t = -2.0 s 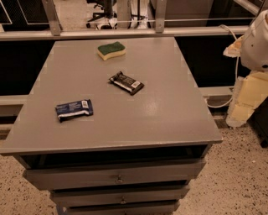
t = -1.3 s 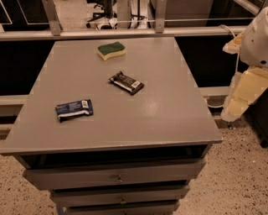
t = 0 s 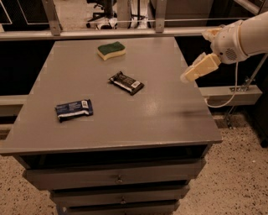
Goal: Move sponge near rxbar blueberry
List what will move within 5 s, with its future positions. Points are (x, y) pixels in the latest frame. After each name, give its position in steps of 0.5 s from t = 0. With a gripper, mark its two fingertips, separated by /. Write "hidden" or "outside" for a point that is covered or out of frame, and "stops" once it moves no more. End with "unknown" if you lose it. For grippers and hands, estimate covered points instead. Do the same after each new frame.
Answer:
robot gripper with yellow fingers: (183, 79)/(203, 34) (177, 77)/(199, 32) (166, 69)/(187, 29) (153, 61)/(175, 27) (140, 61)/(164, 32) (130, 63)/(156, 37) (128, 62)/(155, 37) (124, 58)/(151, 35) (122, 56)/(148, 34) (117, 57)/(142, 35) (114, 58)/(137, 36)

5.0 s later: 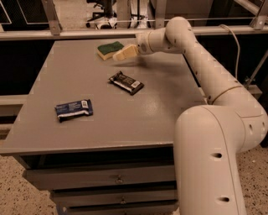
green and yellow sponge: (111, 51) (111, 51) (110, 50) (109, 48) (108, 47) (106, 56) (107, 60) (100, 65) (88, 73) (80, 77) (76, 81)
robot gripper with yellow fingers: (114, 58)/(137, 36) (111, 58)/(127, 40) (108, 57)/(121, 42) (105, 56)/(116, 42) (102, 55)/(112, 42) (105, 62)/(112, 50) (107, 66)/(112, 53) (101, 70)/(107, 57) (89, 79)/(95, 65) (82, 83)/(87, 68) (78, 87)/(84, 72)

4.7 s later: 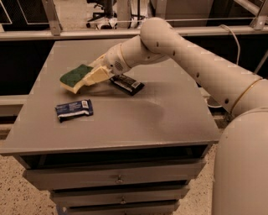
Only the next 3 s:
green and yellow sponge: (77, 79) (75, 82) (75, 85) (76, 86) stops
robot gripper with yellow fingers: (80, 84)/(85, 70) (78, 88)/(83, 73) (77, 90)/(82, 75) (78, 93)/(86, 72) (80, 100)/(95, 62) (90, 96)/(108, 56) (111, 84)/(137, 45)

